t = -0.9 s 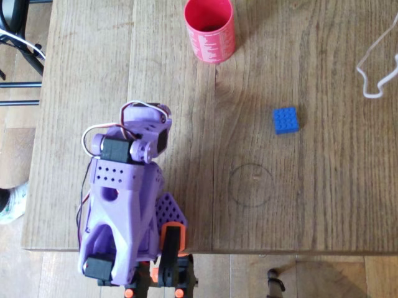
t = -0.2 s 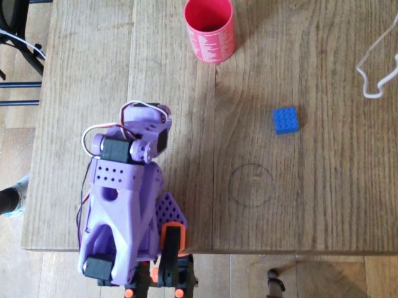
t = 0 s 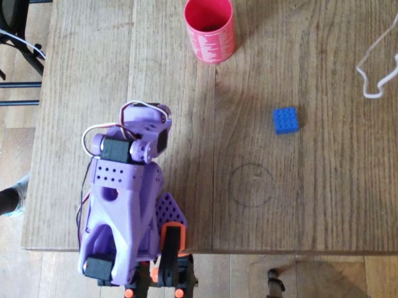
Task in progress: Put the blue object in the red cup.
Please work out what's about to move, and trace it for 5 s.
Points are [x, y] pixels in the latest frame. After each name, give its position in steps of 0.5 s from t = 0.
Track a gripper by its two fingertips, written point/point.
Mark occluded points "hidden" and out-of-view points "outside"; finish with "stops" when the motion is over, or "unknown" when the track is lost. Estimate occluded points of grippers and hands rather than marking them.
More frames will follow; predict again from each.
blue toy brick: [286, 120] [286, 120] [286, 120] [286, 120] [286, 120] [286, 120] [286, 120] [286, 120] [285, 122] [322, 80] [255, 5]
purple robot gripper: [151, 140]/[157, 139] [152, 140]/[158, 139] [167, 124]/[174, 122] [209, 102]/[216, 99] [250, 100]/[259, 98] [279, 115]/[288, 112] [261, 118]/[315, 81] [259, 128]/[319, 103] [271, 130]/[302, 119] [310, 87]/[337, 75] [245, 14]/[269, 1]

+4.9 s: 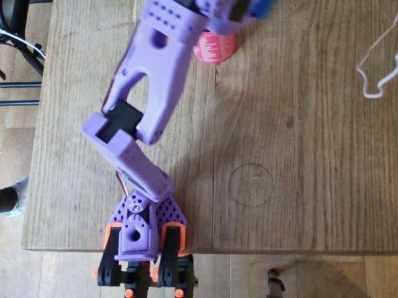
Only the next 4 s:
blue toy brick: [260, 5] [222, 2] [198, 0] [204, 7] [209, 26] stops
purple robot gripper: [250, 15]/[274, 1] [213, 11]/[235, 0] [191, 9]/[210, 0] [199, 12]/[219, 0] [206, 11]/[226, 0] [177, 3]/[189, 0] [116, 24]/[124, 26] [112, 92]/[119, 93] [140, 134]/[146, 133]

